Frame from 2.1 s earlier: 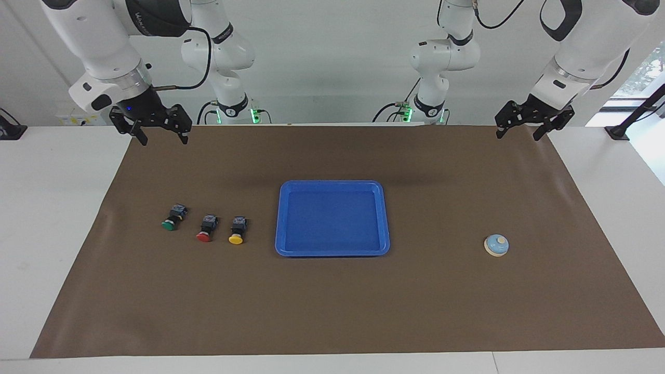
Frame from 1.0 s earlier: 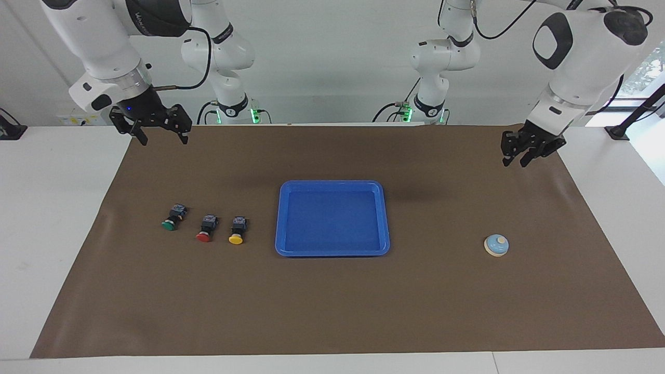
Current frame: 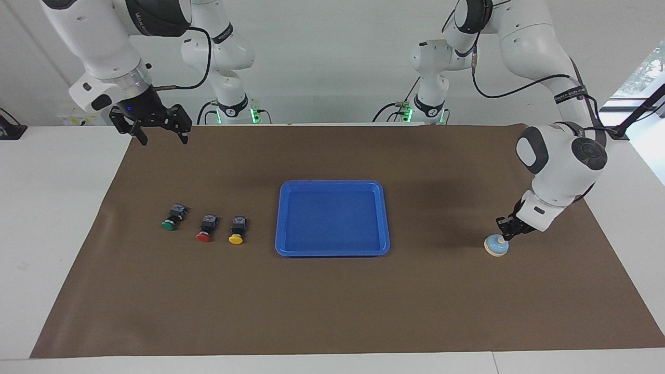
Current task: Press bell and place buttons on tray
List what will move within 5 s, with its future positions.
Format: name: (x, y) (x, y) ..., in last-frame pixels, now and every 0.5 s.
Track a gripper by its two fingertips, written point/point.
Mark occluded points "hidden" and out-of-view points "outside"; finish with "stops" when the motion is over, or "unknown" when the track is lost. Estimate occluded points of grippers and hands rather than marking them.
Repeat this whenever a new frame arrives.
robot's left gripper: (508, 238)/(508, 238) (505, 242)/(506, 242) (504, 245)/(505, 245) (532, 203)/(533, 203) (525, 130)/(552, 129) (516, 124)/(549, 123) (515, 124)/(549, 123) (509, 129)/(543, 129) (510, 122)/(545, 123) stops
robot's right gripper: (146, 142)/(184, 141) (146, 142)/(184, 141) (146, 142)/(184, 141) (145, 142)/(183, 141) (146, 142)/(183, 141) (180, 163)/(215, 161) (206, 202)/(238, 201) (220, 221)/(250, 220) (227, 230)/(255, 229) (235, 232)/(248, 233) (234, 232)/(247, 233)

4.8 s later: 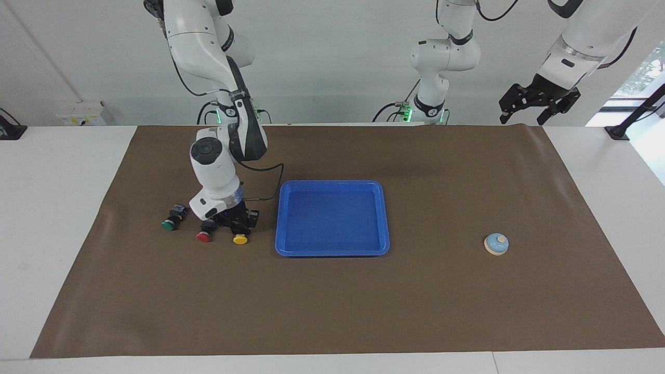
yellow push button: (241, 230) (243, 227) (299, 214) (304, 222) stops
robot's right gripper: (235, 232)/(248, 233) (237, 228)/(251, 228) (294, 215)/(307, 216) (297, 226)/(310, 227) (296, 224)/(310, 225) (282, 219)/(310, 223) (220, 213)/(249, 220) (192, 217)/(218, 225) (196, 218)/(222, 226) (194, 221)/(218, 229) (201, 226)/(212, 229)

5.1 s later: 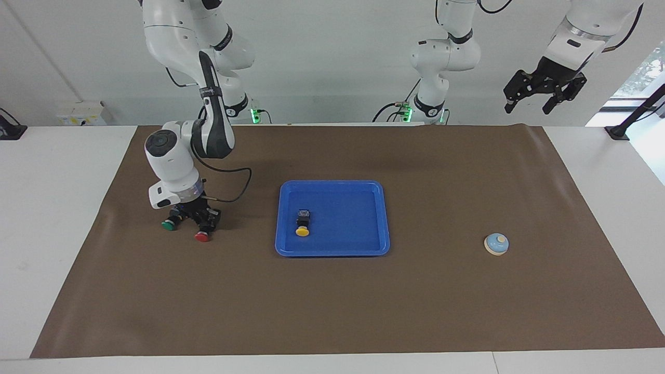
red push button: (205, 229) (219, 224) (257, 217) (311, 213) (324, 218) stops
robot's right gripper: (201, 226)/(212, 229) (216, 221)/(228, 223) (271, 211)/(284, 212) (310, 210)/(322, 212) (318, 217)/(330, 218) (311, 213)/(335, 217) (261, 204)/(290, 214) (184, 207)/(213, 214) (162, 212)/(189, 218) stops

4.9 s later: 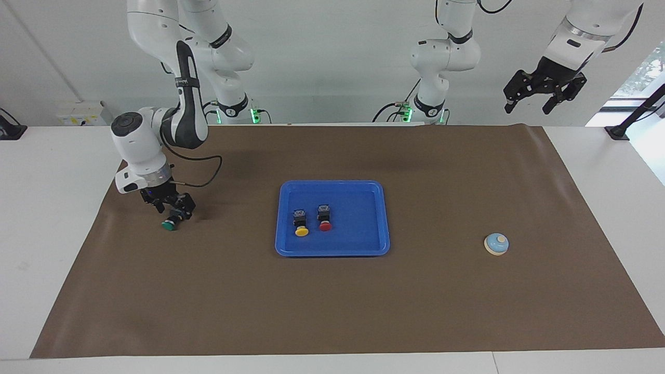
green push button: (175, 217) (175, 217) (172, 216) (174, 216) (238, 211) (290, 204) (332, 205) (348, 207) stops
robot's right gripper: (162, 212)/(187, 217) (161, 215)/(185, 221) (168, 219)/(179, 221) (178, 219)/(189, 222) (234, 214)/(246, 216) (293, 203)/(306, 205) (337, 208)/(349, 210) (344, 211)/(355, 212) (344, 211)/(355, 211) (341, 210)/(358, 210) (336, 206)/(364, 207)

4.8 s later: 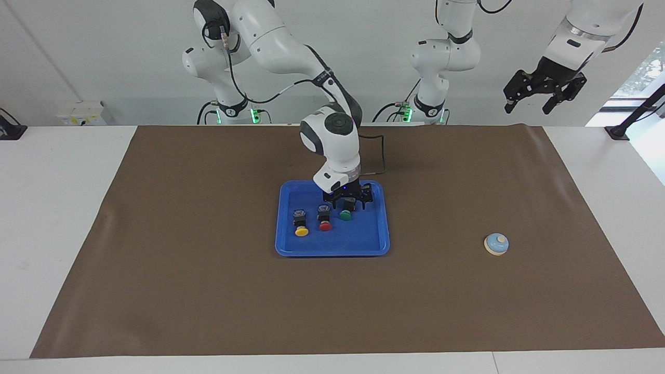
robot's left gripper: (511, 109)/(546, 109) (511, 109)/(546, 109) (511, 109)/(546, 109) (511, 109)/(546, 109) (511, 109)/(546, 109) (511, 116)/(540, 116) (514, 189)/(515, 189) (515, 233)/(516, 233) (512, 234)/(512, 234) (508, 237)/(508, 237) (506, 244)/(507, 244)
robot's right gripper: (336, 208)/(363, 208) (333, 201)/(362, 204) (269, 192)/(301, 197) (199, 184)/(235, 184) (164, 147)/(201, 145) (144, 132)/(182, 132) stops

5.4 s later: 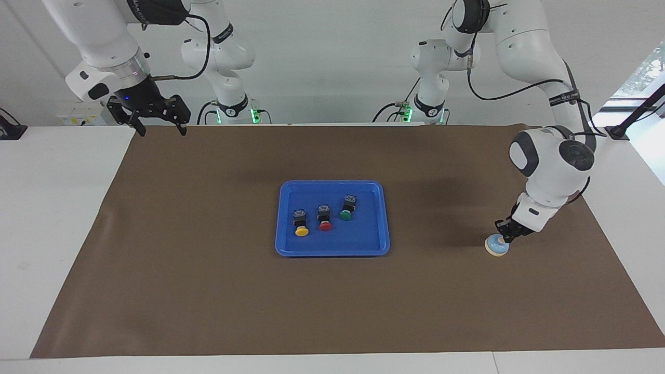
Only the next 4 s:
robot's left gripper: (508, 241)/(509, 241) (534, 180)/(536, 180) (529, 125)/(554, 124) (519, 125)/(553, 124) (515, 129)/(549, 129) (509, 133)/(543, 132) stops

